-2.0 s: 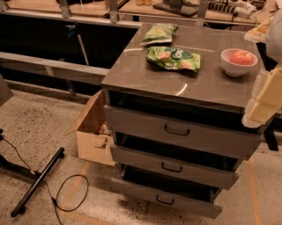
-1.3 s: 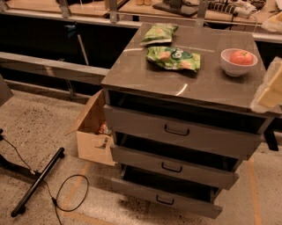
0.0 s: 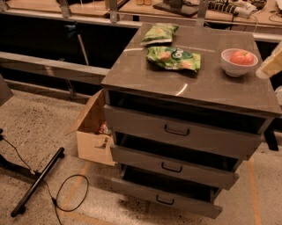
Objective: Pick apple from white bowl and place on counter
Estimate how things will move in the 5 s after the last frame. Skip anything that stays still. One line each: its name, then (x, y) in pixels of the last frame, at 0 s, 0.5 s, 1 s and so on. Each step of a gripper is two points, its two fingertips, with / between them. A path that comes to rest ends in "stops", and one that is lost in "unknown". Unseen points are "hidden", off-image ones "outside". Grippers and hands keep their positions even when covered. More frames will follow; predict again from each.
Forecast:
robot gripper: (260, 75)/(280, 33) (251, 66)/(276, 39) (248, 59)/(270, 37) (247, 58)/(267, 39) (241, 56)/(260, 40) (242, 52)/(254, 36) (244, 51)/(254, 36) (238, 55)/(254, 36) (232, 58)/(254, 36) stops

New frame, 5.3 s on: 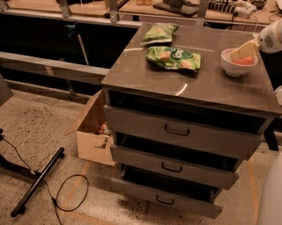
robot gripper: (230, 58)/(253, 36) (232, 57)/(252, 38) (235, 56)/(252, 41) (228, 61)/(251, 42) (226, 63)/(251, 43) (229, 61)/(250, 45) (229, 62)/(249, 47) (231, 63)/(249, 49) (234, 64)/(249, 51) (235, 65)/(248, 53) (232, 67)/(245, 55)

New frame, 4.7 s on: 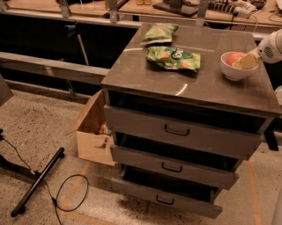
red apple: (238, 63) (237, 64) (237, 64) (237, 63) (237, 60) (239, 51) (242, 42) (234, 35) (226, 38) (218, 41) (210, 47)
robot gripper: (234, 66)/(246, 54) (231, 68)/(244, 56) (229, 67)/(242, 57) (228, 66)/(241, 57) (226, 64)/(240, 54) (229, 55)/(242, 45) (231, 46)/(245, 36) (223, 40)/(237, 30) (215, 42)/(229, 33) (208, 44)/(221, 36) (200, 50)/(213, 43)

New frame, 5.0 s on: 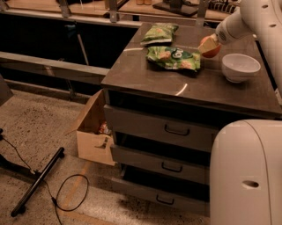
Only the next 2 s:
green chip bag: (174, 59) (173, 59) (172, 59) (168, 59) (167, 59)
robot gripper: (200, 50)/(213, 43) (197, 55)/(211, 47) (197, 56)/(211, 47) (195, 57)/(215, 42) (200, 52)/(222, 33)

